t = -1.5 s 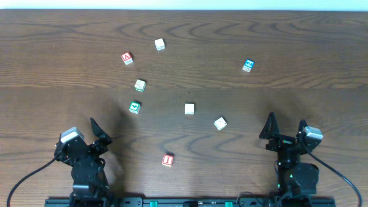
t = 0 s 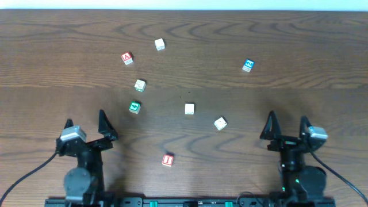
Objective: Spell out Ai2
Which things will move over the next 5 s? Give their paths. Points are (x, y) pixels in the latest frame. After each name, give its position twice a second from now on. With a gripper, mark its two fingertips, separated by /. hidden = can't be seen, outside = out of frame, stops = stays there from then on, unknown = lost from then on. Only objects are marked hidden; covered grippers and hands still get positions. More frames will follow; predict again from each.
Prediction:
red letter A block: (127, 58) (127, 58) (127, 58) (127, 58) (127, 58) (127, 58) (127, 58) (127, 58) (127, 59) (128, 59) (136, 62)
robot's left gripper: (71, 120)/(100, 111) (21, 119)/(67, 114) (61, 88)/(100, 82) (92, 62)/(123, 56) (109, 55)/(134, 46) (113, 61)/(133, 47) (117, 57)/(136, 43) (117, 57)/(136, 43) (120, 63)/(139, 50) (123, 60)/(134, 52) (126, 59)/(131, 55)
robot's right gripper: (272, 112)/(301, 116) (313, 109)/(351, 118) (280, 97)/(316, 106) (247, 101)/(276, 109) (248, 103)/(276, 110) (249, 104)/(277, 112) stops

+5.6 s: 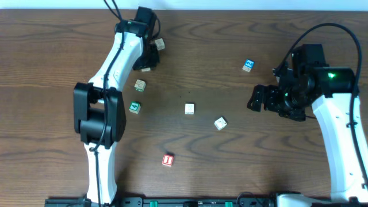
red letter A block: (145, 66) (162, 80) (168, 86) (174, 87) (175, 88) (176, 89) hidden (176, 89) stops
robot's left gripper: (141, 66)/(149, 65) (162, 81)/(169, 81) (165, 84)/(172, 84) (175, 88)/(182, 88) (171, 92)/(182, 92) (158, 83)/(175, 83) (145, 107)/(173, 113) (95, 118)/(135, 126) (91, 109)/(127, 112) (97, 105)/(131, 107) (97, 104)/(130, 106)
robot's right gripper: (249, 106)/(278, 113) (250, 107)/(278, 114) (250, 107)/(278, 114) (250, 107)/(278, 114) (250, 107)/(279, 115) (251, 108)/(280, 115) (237, 113)/(270, 113) (218, 113)/(246, 113) (186, 106)/(213, 103) (184, 109)/(210, 106) (192, 109)/(199, 108)

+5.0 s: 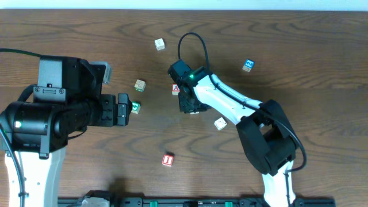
plain white block: (194, 108) (218, 106) (248, 101) (254, 99) stops
robot's left gripper: (97, 104)/(130, 106) (96, 107)/(130, 108) (96, 107)/(130, 108) (96, 104)/(130, 106) (96, 102)/(130, 104) (97, 100)/(130, 99) (101, 96)/(133, 94) stops
robot's right gripper: (192, 109)/(199, 108) (220, 100)/(227, 101) (249, 97)/(257, 100) (242, 88)/(264, 94) (242, 78)/(266, 64) (256, 57)/(279, 42) (245, 71)/(264, 58) (243, 71)/(258, 59) (245, 67)/(255, 59) (245, 66)/(252, 62) (246, 65)/(250, 63)

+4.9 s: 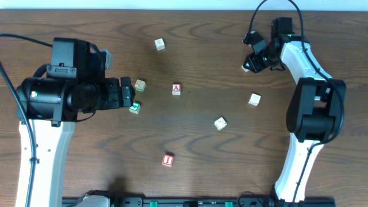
blue number 2 block: (247, 66) (242, 69) (224, 74) hidden hidden hidden hidden hidden hidden (211, 87) (211, 87)
robot's left gripper: (101, 96)/(133, 93) (101, 99)/(133, 96) (98, 108)/(130, 104) (93, 114)/(127, 110) (89, 120)/(123, 118) (90, 116)/(124, 114) (89, 113)/(124, 111) (92, 112)/(125, 109) (92, 111)/(125, 108) (80, 125)/(115, 121) (95, 138)/(129, 143)
robot's right gripper: (246, 65)/(250, 63) (244, 67)/(249, 66) (223, 73)/(228, 72) (242, 60)/(249, 59) (238, 85)/(245, 84) (220, 86)/(227, 86) (213, 83)/(219, 83) (211, 86)/(217, 86) (207, 85)/(216, 86) (221, 59)/(243, 60) (262, 76)/(300, 80)

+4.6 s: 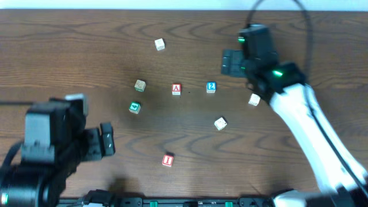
robot's left gripper: (74, 133)/(111, 129) (106, 139)/(138, 149) (121, 153)/(152, 164) (140, 151)/(167, 159) (148, 151)/(174, 157) (152, 154)/(177, 160) (155, 158)/(170, 160) (159, 159)/(167, 160) (161, 134)/(171, 135) (148, 148)/(170, 157) (150, 155)/(174, 166)
robot's right gripper: (228, 58)/(259, 60) (265, 79)/(304, 83) (266, 84)/(305, 87) (267, 88)/(306, 89) (267, 92)/(306, 93) (267, 91)/(306, 92) (267, 91)/(307, 93) (268, 91)/(308, 93) (269, 91)/(308, 93) (269, 94)/(308, 95) (269, 97)/(309, 98)

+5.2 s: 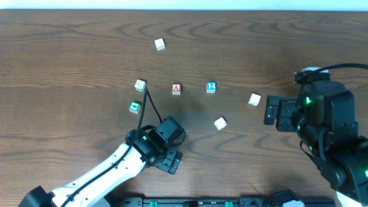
robot's left gripper: (152, 152)/(175, 163) (151, 154)/(169, 162) (157, 157)/(162, 159) (163, 149)/(167, 151) (169, 115)/(175, 117) (187, 89)/(192, 91) (191, 85)/(196, 86) (188, 88)/(193, 89) (186, 91)/(191, 91) stops
robot's right gripper: (269, 98)/(309, 99) (269, 98)/(309, 99) (269, 99)/(309, 100) (269, 99)/(309, 100) (269, 99)/(309, 100) (269, 99)/(309, 100) (270, 105)/(309, 106) stops

